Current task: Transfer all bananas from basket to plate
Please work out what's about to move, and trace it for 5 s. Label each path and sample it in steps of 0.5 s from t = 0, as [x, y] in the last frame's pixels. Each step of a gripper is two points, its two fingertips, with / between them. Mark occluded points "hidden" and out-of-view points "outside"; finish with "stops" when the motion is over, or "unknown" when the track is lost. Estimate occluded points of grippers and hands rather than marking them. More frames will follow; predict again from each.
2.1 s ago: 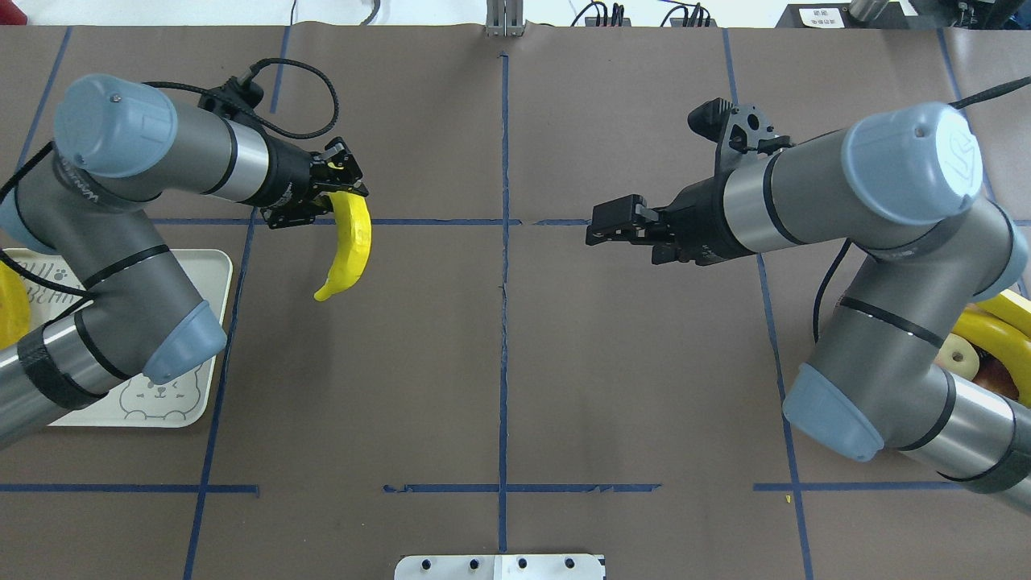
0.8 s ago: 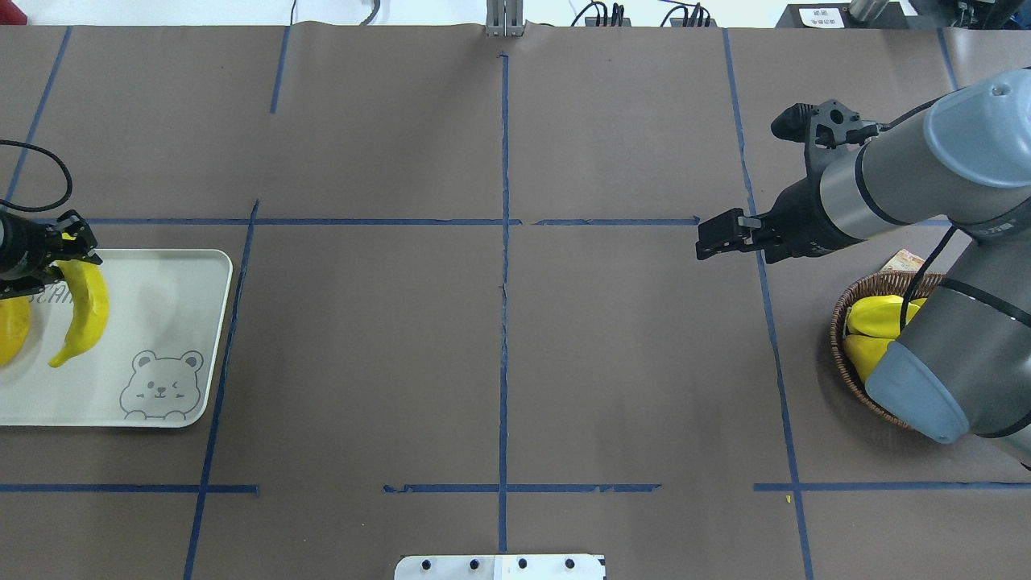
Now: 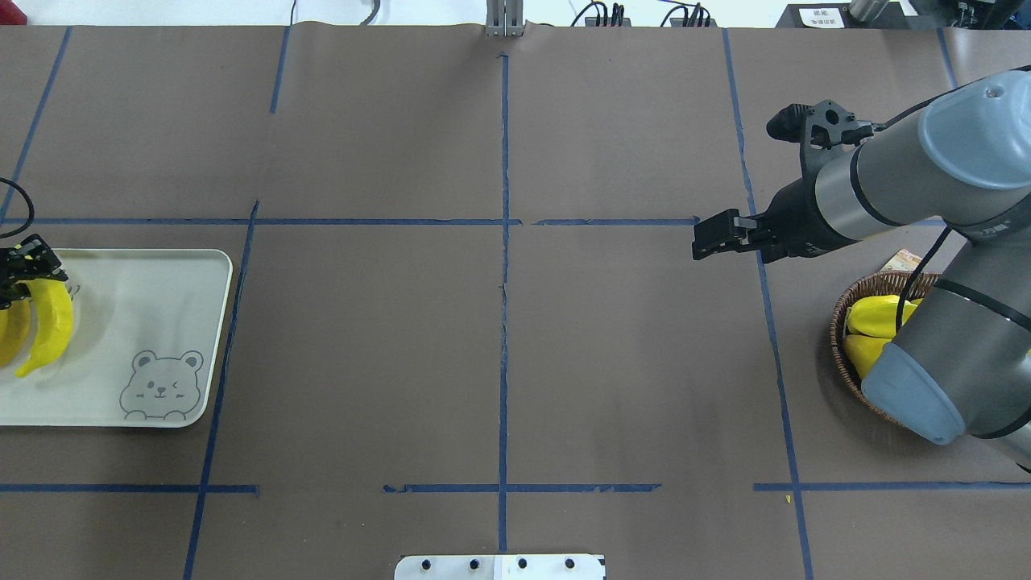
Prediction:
robot's left gripper: [29, 289]/[50, 274] outside/[27, 235] [37, 205]/[82, 166] [150, 226]/[196, 197] [198, 239]/[244, 211] [211, 246]/[258, 220] stops
robot's right gripper: [694, 254]/[756, 257] [693, 255]/[755, 258] [723, 262]/[785, 263] [826, 284]/[887, 271] [941, 323]/[996, 299] outside outside outside outside outside outside

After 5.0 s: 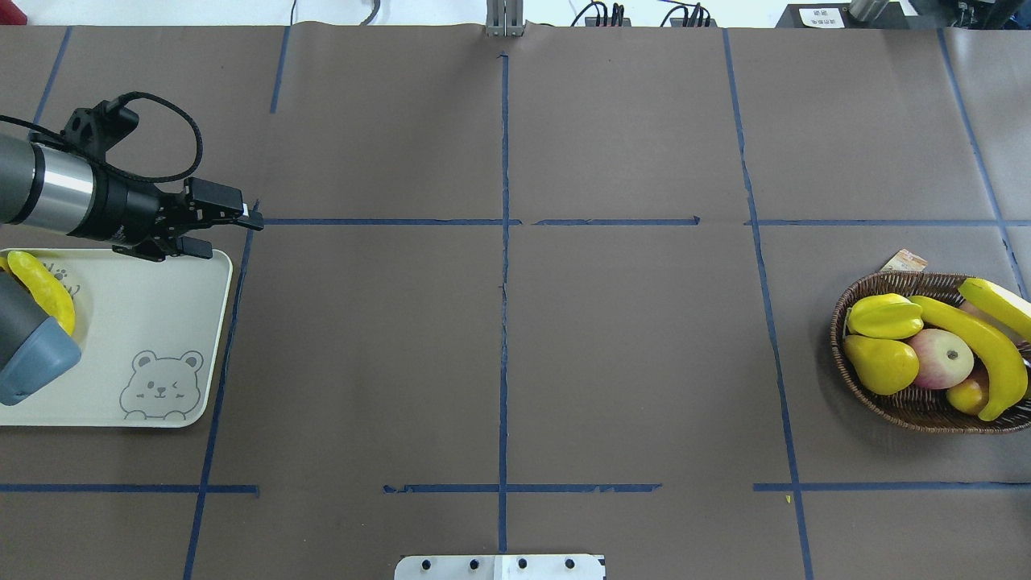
long yellow banana: [999, 304] [1003, 271] [1007, 237] [991, 212] [894, 223] [747, 231] [630, 242] [571, 251] [544, 255] [527, 260] [511, 264]
robot's left gripper: [214, 250]/[261, 224] [214, 250]/[261, 224] [218, 251]/[265, 224] [229, 251]/[276, 223] [253, 241]/[299, 211] [318, 226]/[364, 193] [393, 214]/[439, 174] [437, 196]/[477, 153] [457, 199]/[496, 158] [470, 208]/[507, 168] [482, 217]/[515, 183]
robot's right gripper: outside outside outside [1018, 253]/outside [885, 245]/[908, 240] [739, 251]/[763, 249] [617, 264]/[643, 263] [545, 278]/[571, 277] [508, 279]/[535, 278] [492, 281]/[520, 281] [490, 282]/[518, 282]

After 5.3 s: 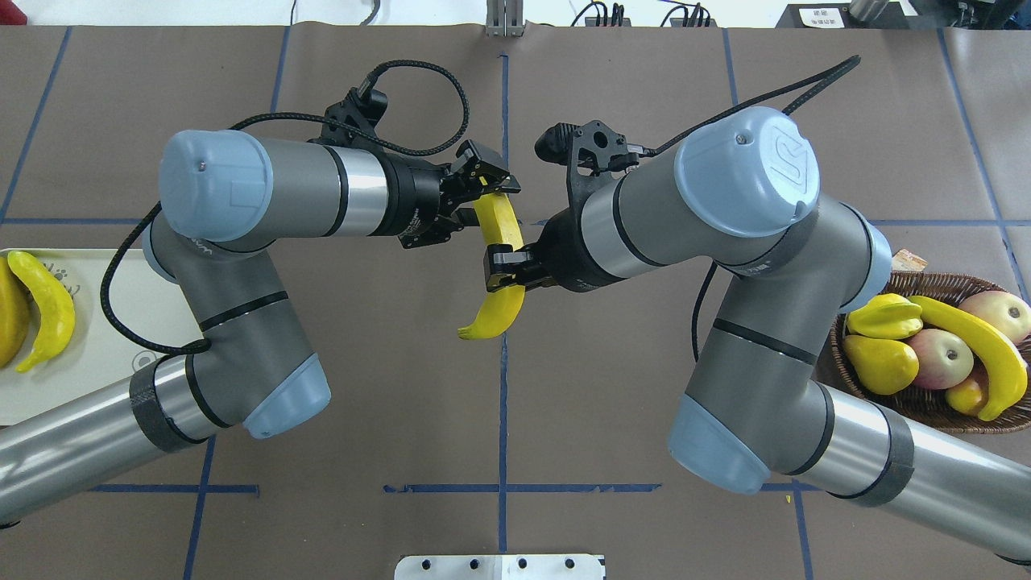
long yellow banana: [501, 267] [501, 269] [501, 269] [494, 271] [430, 279] [332, 292] [234, 282] [177, 284] [138, 307] [106, 305] [100, 304]
robot's left gripper: [486, 216]/[515, 186] [493, 211]/[509, 194] [491, 211]/[507, 194] [481, 214]/[497, 197] [429, 216]/[447, 202] [323, 241]/[345, 230] [213, 235]/[234, 220] [143, 246]/[161, 229] [111, 271]/[128, 255] [74, 259]/[91, 245] [56, 263]/[85, 241]
robot's right gripper: [489, 284]/[517, 284] [489, 283]/[517, 283] [479, 278]/[533, 280] [477, 273]/[545, 277] [515, 272]/[582, 277] [579, 258]/[646, 266] [643, 237]/[712, 242] [706, 244]/[775, 241] [716, 247]/[785, 243] stops

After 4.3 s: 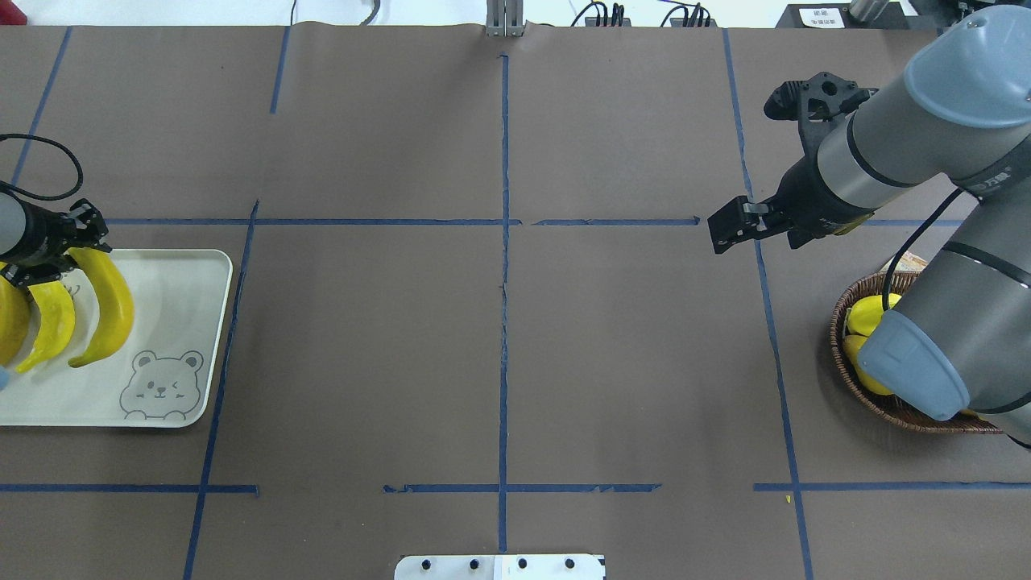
robot's left gripper: [88, 264]/[105, 249] [61, 261]/[86, 241] [34, 260]/[84, 223] [83, 222]/[132, 183] [148, 230]/[198, 196] [167, 240]/[217, 207] [170, 241]/[220, 208] [172, 243]/[222, 210] [174, 245]/[224, 213] [177, 249]/[228, 217] [184, 257]/[235, 226]
robot's right gripper: [716, 248]/[784, 243] [716, 248]/[784, 243] [721, 247]/[789, 242] [789, 260]/[856, 248] [911, 294]/[977, 273] [974, 340]/outside [1001, 372]/outside [997, 372]/outside [974, 378]/[1016, 367] [973, 379]/[1000, 372] [974, 374]/[996, 368]

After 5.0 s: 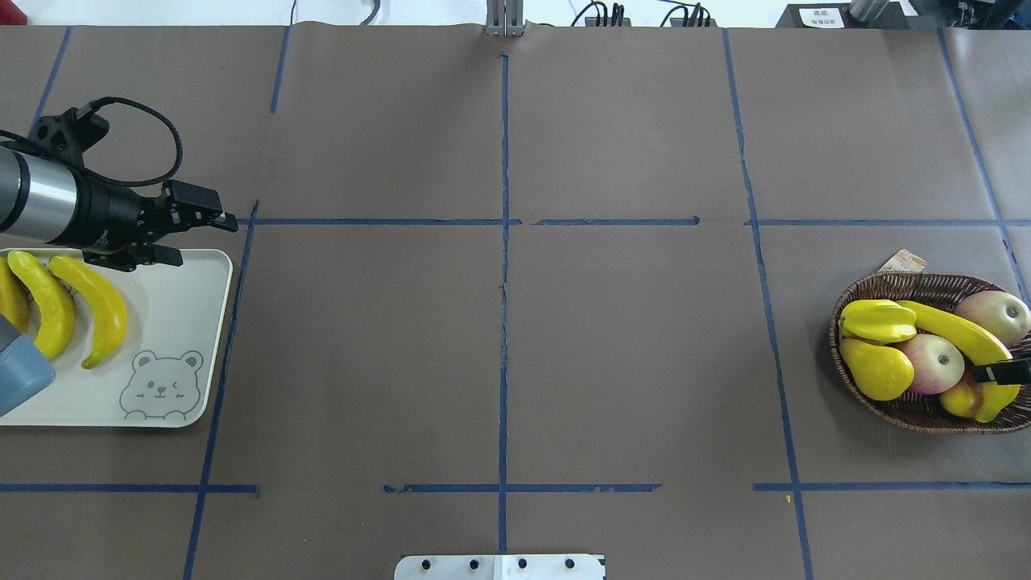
curved yellow banana: [975, 346] [988, 315] [973, 276] [910, 219] [816, 196] [689, 207] [566, 226] [543, 236] stops
robot's left gripper: [184, 257]/[235, 226] [191, 260]/[242, 230] [211, 265]/[262, 236] [274, 245]/[325, 218] [338, 238]/[386, 196] [412, 226]/[453, 168] [460, 223]/[500, 163] [488, 216]/[528, 156] [496, 230]/[536, 172] [503, 225]/[533, 181] [506, 223]/[532, 186]
robot's right gripper: [974, 373]/[997, 367] [1003, 342]/[1025, 337] [995, 301]/[1017, 297] [912, 240]/[935, 237] [750, 216]/[773, 219] [624, 231]/[649, 236] [561, 249]/[587, 253] [537, 261]/[564, 264] [531, 261]/[559, 264] stops

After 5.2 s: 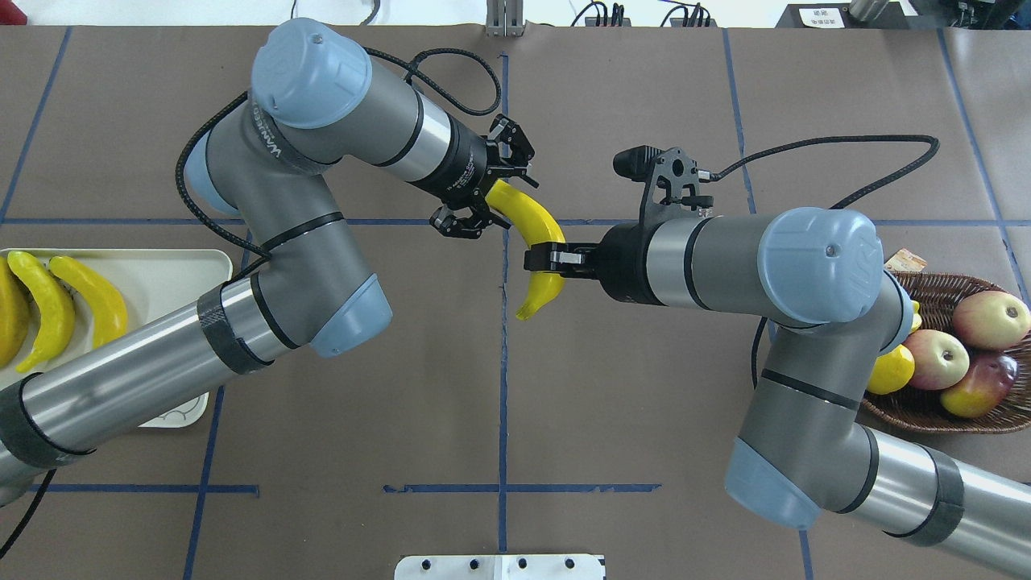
curved yellow banana: [536, 240] [535, 240] [531, 242] [527, 243] [454, 233] [370, 246] [212, 295] [150, 310] [147, 298] [144, 284] [140, 277]
robot's left gripper: [506, 223]/[531, 186] [510, 218]/[528, 192] [507, 218]/[523, 195] [495, 219]/[510, 196] [415, 206]/[430, 185] [323, 222]/[344, 206] [206, 253]/[232, 242] [134, 269]/[160, 258] [136, 269]/[156, 253] [109, 252]/[127, 234] [84, 260]/[125, 225]
robot's right gripper: [527, 260]/[554, 263] [524, 259]/[551, 262] [516, 253]/[562, 259] [521, 243]/[583, 252] [571, 224]/[635, 238] [642, 216]/[709, 225] [736, 234]/[807, 225] [806, 242]/[876, 225] stops

